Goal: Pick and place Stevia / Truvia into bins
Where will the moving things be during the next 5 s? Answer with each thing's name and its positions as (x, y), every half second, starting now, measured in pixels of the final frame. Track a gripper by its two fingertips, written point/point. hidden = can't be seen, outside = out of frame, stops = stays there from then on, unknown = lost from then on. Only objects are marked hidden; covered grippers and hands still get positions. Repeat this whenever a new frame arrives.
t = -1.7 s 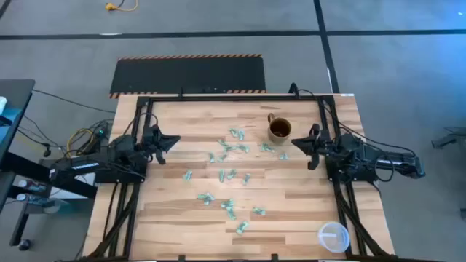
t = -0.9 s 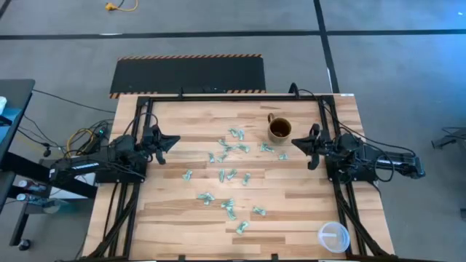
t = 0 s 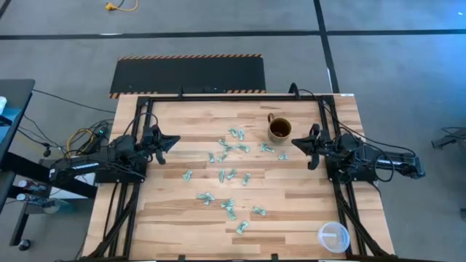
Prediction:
robot's right gripper: (291, 141)/(291, 141) (292, 140)/(292, 140) (355, 109)/(355, 108) (303, 117)/(302, 117) (280, 187)/(280, 187) (321, 217)/(321, 216) (342, 229)/(342, 229) (330, 239)/(330, 239) (315, 233)/(316, 233) (298, 220)/(298, 220) (282, 201)/(282, 201)

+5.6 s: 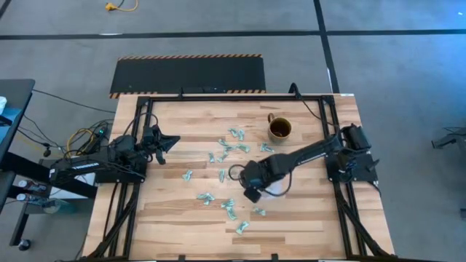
clear plastic cup: (270, 185) (258, 183) hidden (244, 196) stops
robot's right gripper: (256, 184)/(257, 184) (244, 186)/(244, 185) (251, 186)/(251, 185) (243, 201)/(243, 201) (238, 204)/(238, 204) (243, 181)/(243, 181) (281, 155)/(281, 155) (292, 169)/(293, 169) (291, 153)/(292, 152) (284, 157)/(291, 154) (278, 159)/(285, 155)

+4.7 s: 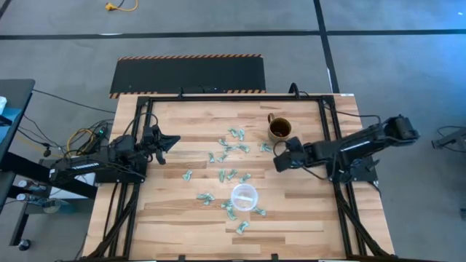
green sweetener packet: hidden hidden (269, 168) (260, 179) (249, 195) (246, 203) stops
robot's right gripper: (279, 157)/(287, 154) (278, 159)/(284, 156) (277, 165)/(277, 165) (259, 179)/(259, 179) (248, 198)/(248, 197) (247, 196)/(248, 191) (273, 161)/(276, 158) (272, 157)/(275, 156) (264, 152)/(268, 151) (257, 149)/(267, 148) (256, 147)/(265, 146)

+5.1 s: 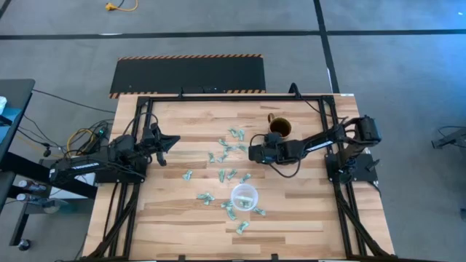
robot's right gripper: (256, 147)/(265, 146) (259, 146)/(265, 145) (259, 148)/(264, 146) (261, 148)/(265, 146) (263, 148)/(264, 147) (264, 148)/(264, 148) (253, 153)/(253, 153) (252, 196)/(252, 196) (252, 197)/(252, 193) (282, 149)/(285, 146) (280, 156)/(284, 155)

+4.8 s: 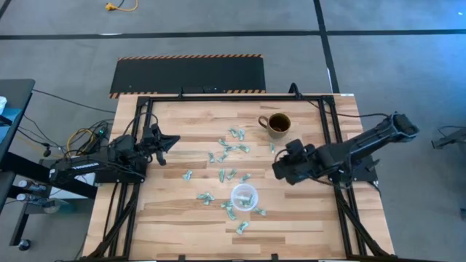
green sweetener packet: (272, 148) (272, 148) hidden hidden hidden hidden (253, 187) (248, 193) (244, 198) (241, 202) (241, 202)
robot's right gripper: (280, 158)/(283, 156) (275, 153)/(278, 152) (266, 151)/(274, 149) (265, 151)/(274, 149) (268, 152)/(269, 152) (260, 158)/(260, 158) (256, 192)/(256, 191) (251, 195)/(252, 193) (268, 214)/(268, 210) (269, 212)/(271, 200) (261, 218)/(263, 205)

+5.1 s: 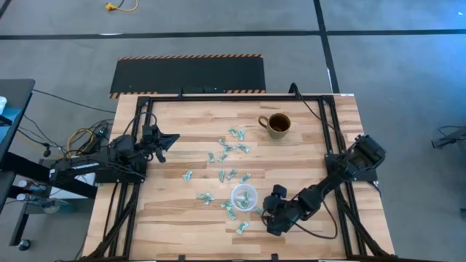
green sweetener packet: (259, 211) (259, 211) hidden hidden hidden hidden (242, 194) stops
robot's left gripper: (180, 136)/(180, 136) (180, 136)/(180, 136) (180, 135)/(180, 135) (180, 135)/(180, 135) (180, 135)/(180, 135) (180, 135)/(180, 135) (178, 133)/(178, 133) (173, 125)/(173, 125) (170, 121)/(170, 121) (169, 122)/(169, 122) (187, 149)/(187, 150)
robot's right gripper: (261, 216)/(263, 204) (260, 215)/(261, 206) (261, 226)/(261, 225) (252, 225)/(252, 225) (249, 196)/(249, 195) (248, 196)/(249, 193) (252, 182)/(253, 177) (269, 176)/(269, 173) (269, 170)/(270, 167) (269, 166)/(270, 162) (274, 166)/(275, 162)

